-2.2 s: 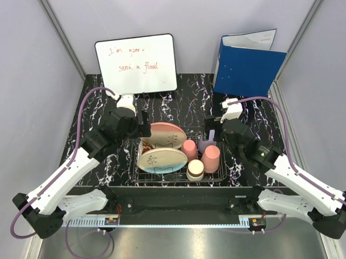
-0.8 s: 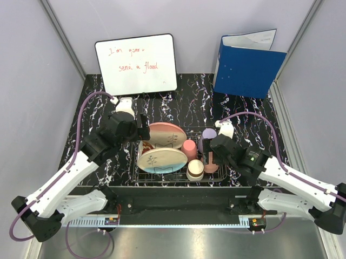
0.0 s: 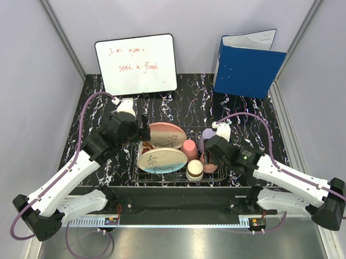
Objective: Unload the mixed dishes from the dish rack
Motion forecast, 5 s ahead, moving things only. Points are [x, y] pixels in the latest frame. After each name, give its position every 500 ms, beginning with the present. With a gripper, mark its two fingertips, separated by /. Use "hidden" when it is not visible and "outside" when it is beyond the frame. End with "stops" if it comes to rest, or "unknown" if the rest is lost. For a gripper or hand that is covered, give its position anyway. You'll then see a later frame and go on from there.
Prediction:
large pink cup: [209, 160] [211, 132] [197, 115] [178, 102] [166, 101] [126, 86] [96, 88] [83, 110] [86, 112] stops
robot's left gripper: [129, 130]/[149, 130] [129, 129]/[149, 129] [128, 105]/[145, 104] [154, 99]/[158, 101] [158, 99]/[157, 103] [150, 91]/[150, 91] [87, 96]/[88, 95] [85, 107]/[86, 106] [90, 105]/[90, 104] [86, 111]/[95, 104] [78, 90]/[89, 78]
robot's right gripper: [205, 156]/[219, 154] [208, 132]/[223, 131] [207, 109]/[221, 108] [189, 97]/[193, 97] [178, 101]/[180, 100] [178, 100]/[184, 102] [211, 106]/[229, 112] [216, 116]/[235, 120] [213, 121]/[232, 124] stops

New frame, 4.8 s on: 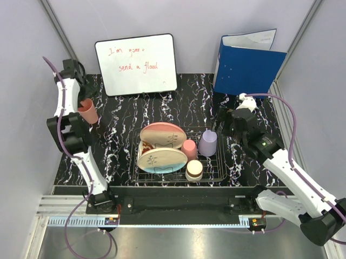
lavender cup: [208, 143] [208, 143] [206, 144] [205, 134] [204, 118] [180, 108] [175, 106] [157, 92] [92, 75] [75, 94] [81, 102]
robot's left gripper: [82, 106]/[93, 97] [107, 82]/[123, 72] [119, 109]/[136, 102] [118, 114]/[135, 107] [131, 107]/[147, 103] [160, 100]/[166, 104] [165, 103]/[168, 107] [160, 99]/[160, 99] [95, 67]/[96, 67] [79, 89]/[80, 88] [82, 93]/[83, 92]
robot's right gripper: [212, 121]/[231, 124] [207, 125]/[225, 128] [197, 137]/[215, 137] [205, 136]/[218, 136] [207, 114]/[220, 114] [188, 103]/[193, 104] [185, 101]/[188, 100] [184, 100]/[192, 103] [212, 109]/[230, 114] [213, 119]/[231, 123] [211, 121]/[229, 125]

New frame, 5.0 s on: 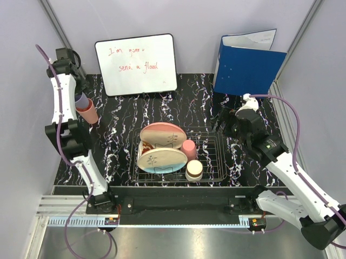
small coral pink cup: [189, 150] [189, 150] [189, 150] [189, 150] [188, 150] [189, 149] [198, 136] [208, 113] [193, 107] [186, 106] [169, 107]
robot's left gripper: [82, 93]/[83, 92] [77, 96]/[90, 85] [110, 72]/[130, 63] [117, 106]/[137, 101] [118, 108]/[138, 103] [118, 108]/[138, 104] [121, 106]/[140, 102] [159, 99]/[163, 97] [165, 101]/[163, 103] [184, 110]/[182, 111] [183, 111]/[183, 111]
robot's right gripper: [211, 121]/[229, 125] [210, 122]/[228, 126] [198, 129]/[215, 130] [183, 141]/[200, 139] [182, 146]/[195, 145] [188, 143]/[197, 142] [201, 122]/[212, 121] [214, 107]/[221, 110] [203, 99]/[202, 100] [198, 100]/[197, 102] [200, 104]/[201, 106]

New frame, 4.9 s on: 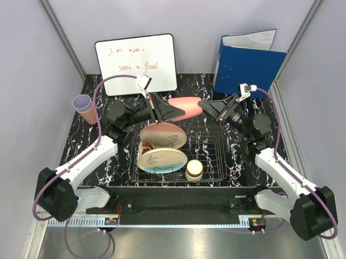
small coral pink cup: [185, 108] [117, 104] [90, 129] [82, 136] [81, 141] [81, 141] [80, 140] [80, 140] hidden [80, 140] [80, 140]
cream cup with brown band: [195, 170] [195, 170] [195, 170] [195, 170] [195, 170] [195, 170] [195, 170] [195, 170] [195, 170] [195, 170] [202, 154]
robot's left gripper: [185, 111]/[185, 111] [130, 92]/[131, 92] [97, 135]/[98, 134] [88, 130]/[89, 129] [87, 137]/[87, 136] [83, 140]/[88, 135] [77, 128]/[86, 116] [103, 112]/[119, 103] [116, 119]/[133, 112] [119, 122]/[136, 116] [121, 123]/[138, 117]
robot's right gripper: [199, 102]/[198, 104] [213, 104]/[222, 107] [215, 116]/[227, 121] [216, 121]/[228, 125] [216, 121]/[228, 125] [216, 122]/[229, 126] [214, 123]/[227, 127] [192, 155]/[206, 153] [190, 169]/[206, 163] [188, 172]/[204, 166] [191, 169]/[204, 165]

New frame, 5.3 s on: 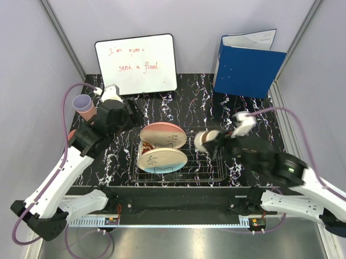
cream cup with brown band: [208, 141] [216, 126] [196, 121] [183, 115] [147, 101] [99, 91] [79, 120] [76, 125] [78, 133] [78, 135] [78, 137]
robot's left gripper: [126, 119]/[143, 115] [168, 111]/[176, 113] [179, 111]/[180, 115] [179, 114]/[179, 118] [171, 105]/[171, 105] [105, 89]/[105, 89] [82, 121]/[83, 121] [80, 120]/[81, 120] [83, 127]/[83, 127] [81, 128]/[82, 128] [80, 128]/[80, 128]
robot's right gripper: [204, 143]/[218, 140] [214, 131]/[225, 128] [194, 127]/[203, 122] [183, 116]/[190, 113] [183, 113]/[193, 111] [196, 117]/[213, 118] [192, 122]/[209, 123] [194, 127]/[211, 127] [189, 126]/[206, 126] stops

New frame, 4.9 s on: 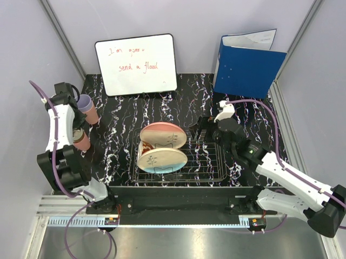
cream and blue plate: [162, 161] [162, 161] [162, 161] [162, 161] [162, 161] [162, 161] [164, 160] [162, 159] [163, 147] [176, 120] [201, 99]
robot's left gripper: [80, 128]/[80, 128] [80, 129]/[82, 127] [68, 118]/[78, 107] [99, 108]/[113, 100] [142, 134]/[154, 140] [153, 147]/[160, 160] [158, 149]/[161, 156] [161, 152]/[162, 154] [158, 144]/[159, 146] [162, 116]/[164, 118] [185, 82]/[186, 83]
robot's right gripper: [190, 128]/[206, 127] [190, 130]/[207, 130] [190, 132]/[207, 131] [195, 131]/[213, 128] [198, 139]/[215, 136] [196, 141]/[213, 138] [196, 142]/[212, 138] [196, 142]/[212, 139] [195, 143]/[212, 140] [201, 139]/[217, 136] [218, 132]/[232, 128]

